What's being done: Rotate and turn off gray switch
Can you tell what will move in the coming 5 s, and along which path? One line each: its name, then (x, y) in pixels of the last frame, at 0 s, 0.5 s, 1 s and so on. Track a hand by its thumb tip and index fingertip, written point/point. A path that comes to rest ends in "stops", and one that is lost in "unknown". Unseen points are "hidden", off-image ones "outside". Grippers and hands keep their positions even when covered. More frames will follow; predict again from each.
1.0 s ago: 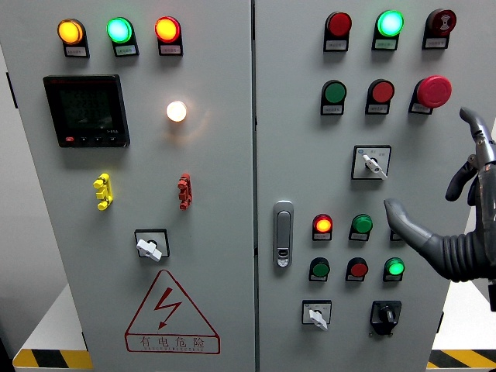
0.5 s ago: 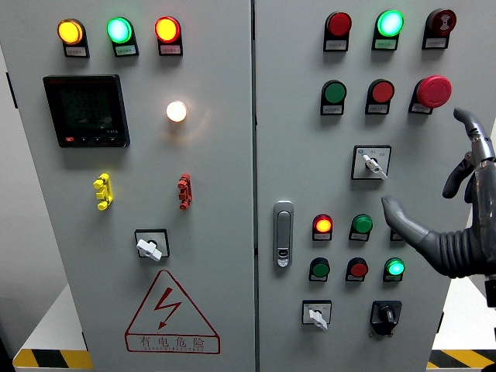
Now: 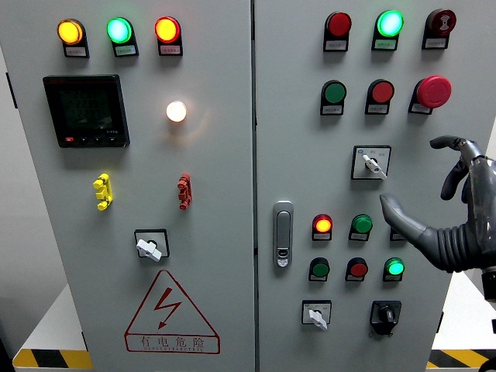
right robot hand: (384, 197)/(433, 144) (374, 191)/(413, 162) (367, 189)/(405, 168) (359, 185)/(395, 169) (356, 184)/(391, 169) (353, 183)/(389, 170) (348, 182)/(386, 170) (346, 181)/(384, 170) (346, 181)/(384, 170) (350, 175)/(383, 171) (355, 170)/(383, 172)

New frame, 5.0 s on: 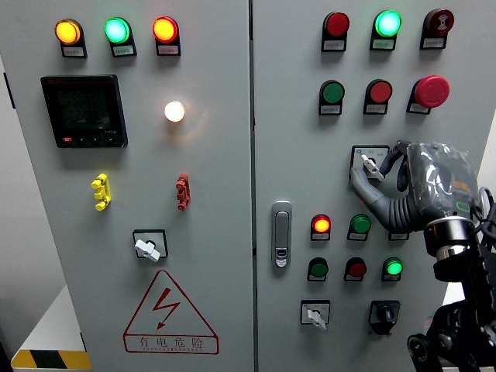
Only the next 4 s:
right robot hand: (355, 170)/(383, 172) (363, 165)/(382, 173) (367, 164)/(383, 174) (369, 161)/(383, 172) (376, 156)/(385, 167) (388, 162)/(394, 162) (402, 181)/(411, 158) (419, 199)/(440, 143) (428, 209)/(460, 134)

